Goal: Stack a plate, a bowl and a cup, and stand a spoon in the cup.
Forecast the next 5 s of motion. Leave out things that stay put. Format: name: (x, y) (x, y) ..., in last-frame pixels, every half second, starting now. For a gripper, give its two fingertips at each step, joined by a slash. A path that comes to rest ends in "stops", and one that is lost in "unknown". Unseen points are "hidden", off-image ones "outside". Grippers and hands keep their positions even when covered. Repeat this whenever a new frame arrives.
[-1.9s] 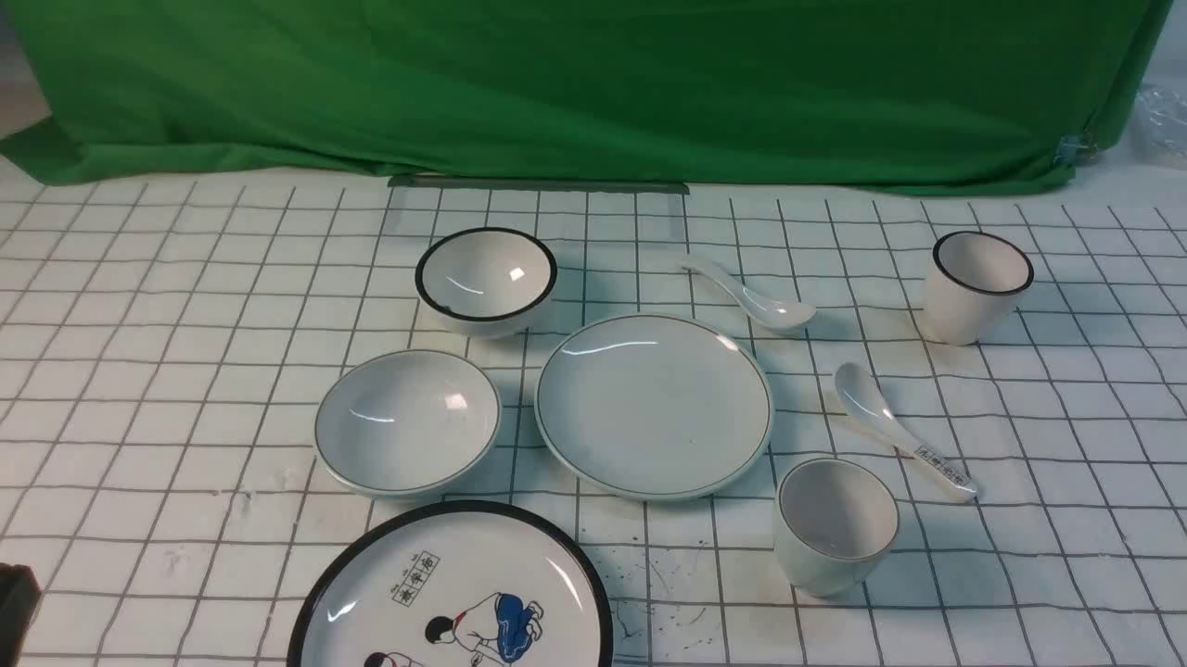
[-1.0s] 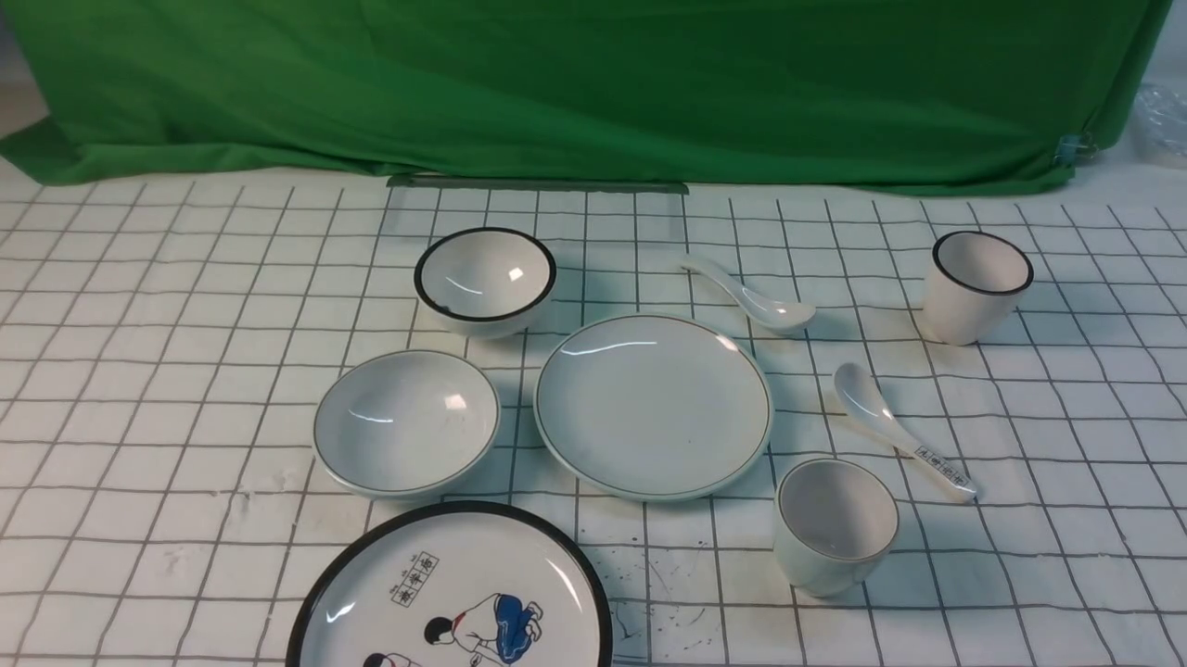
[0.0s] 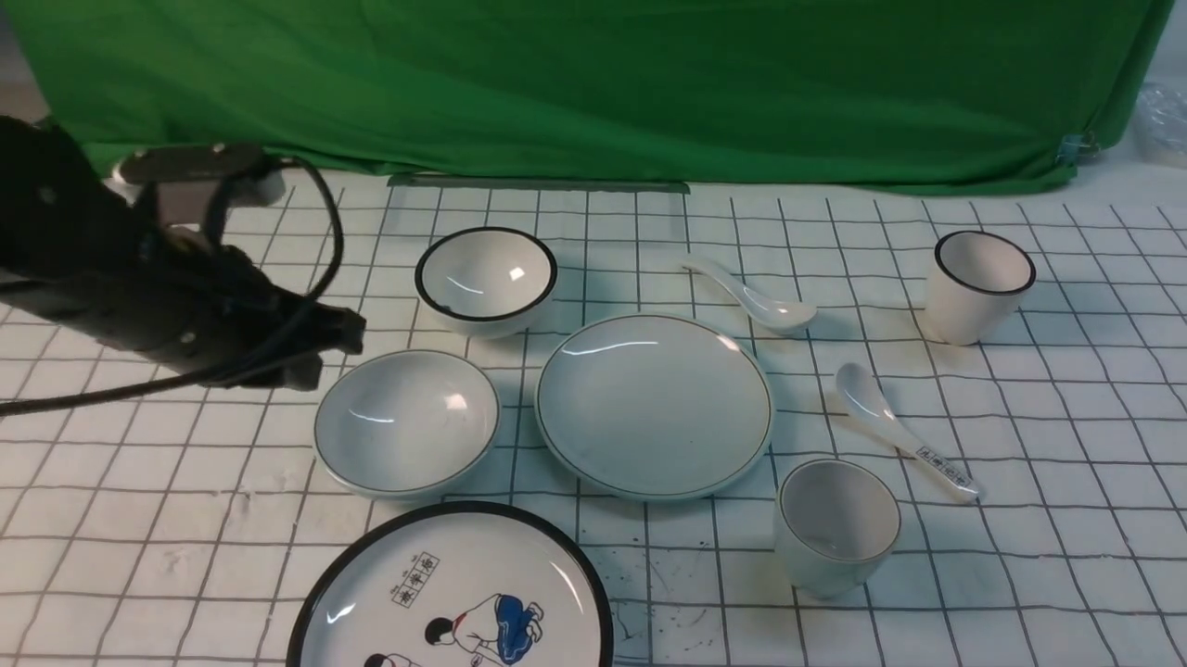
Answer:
pale blue bowl: (406, 424) (406, 424) (429, 396) (606, 369) (648, 382) stops
pale blue cup: (836, 526) (836, 526) (836, 526) (836, 526) (836, 526) (836, 526) (788, 304) (666, 328) (661, 352) stops
robot's left gripper: (315, 367)/(315, 367) (324, 366)/(380, 373) (358, 388)/(367, 388) (574, 310)/(580, 310) (591, 363)/(599, 363) (572, 350)/(619, 354) (489, 250)/(493, 251) (376, 382)/(377, 382) (354, 354)/(355, 355) (350, 365)/(351, 365) (331, 416)/(332, 416)
robot's right gripper: outside outside (1173, 403)/outside (1054, 370)/(1073, 372) (847, 411)/(890, 399) (849, 487)/(902, 475) (820, 276)/(829, 274) (694, 301)/(703, 298) (683, 313)/(716, 304) (704, 199)/(737, 189) (694, 255)/(742, 235)

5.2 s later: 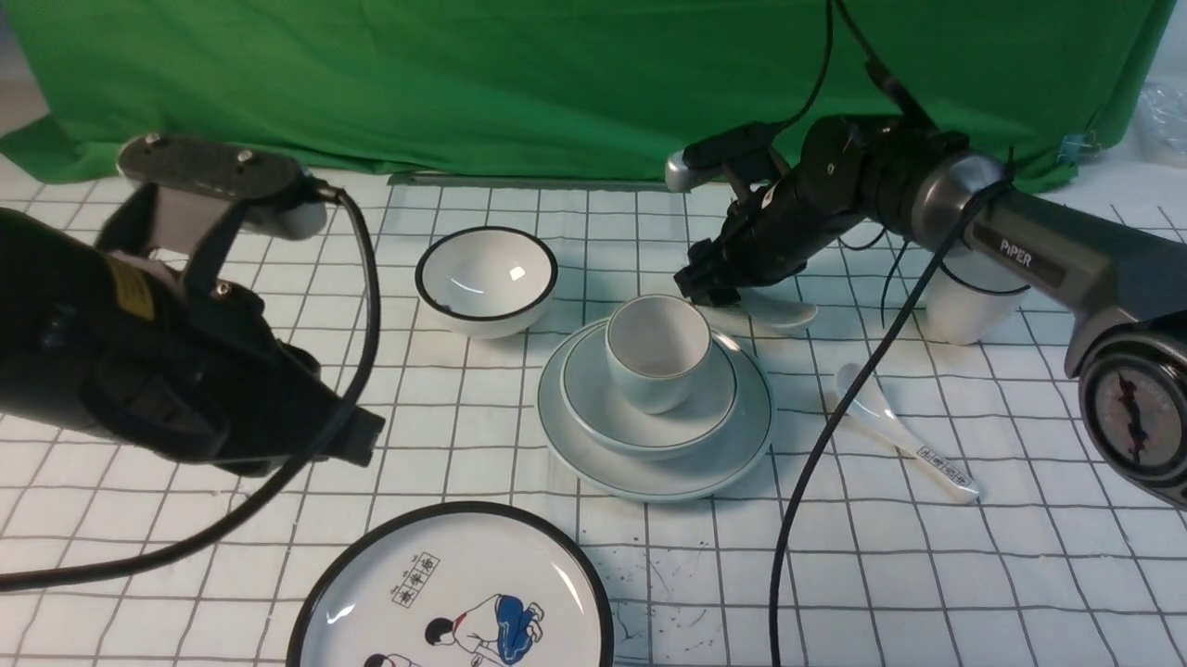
plain white ceramic spoon: (755, 300) (783, 202) (731, 106) (670, 193) (638, 250) (632, 287) (639, 305) stops
robot's left gripper: (326, 431)/(326, 431) (327, 439)/(327, 440) (336, 404)/(337, 404) (336, 405)/(337, 405) (334, 404)/(334, 405) (332, 404)/(332, 404) (328, 404)/(329, 404) (342, 347)/(343, 347) (334, 335)/(335, 335) (149, 441)/(150, 442) (137, 483)/(137, 484)
robot's right gripper: (692, 291)/(734, 273) (735, 182)/(751, 175) (683, 28)/(708, 19) (640, 147)/(663, 138) (608, 208)/(629, 199) (595, 247)/(621, 234) (596, 255)/(631, 236) (1127, 203)/(1132, 201) outside outside outside

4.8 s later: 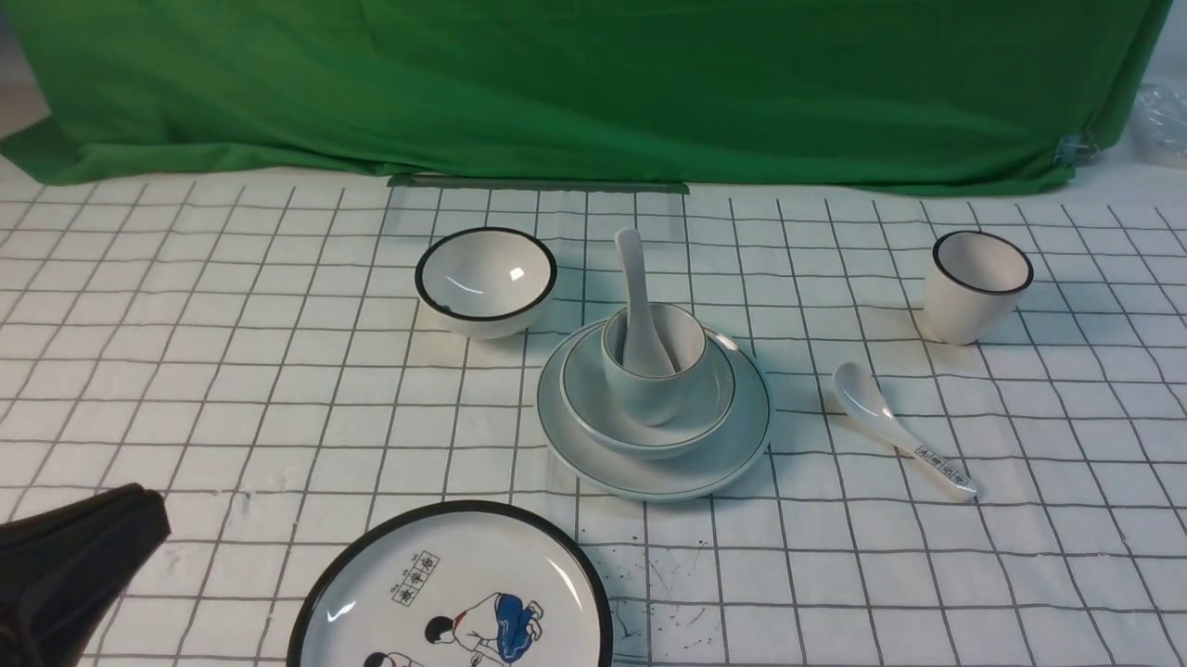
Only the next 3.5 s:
robot's left gripper: (147, 509)/(148, 509) outside (6, 586)/(7, 586) stops

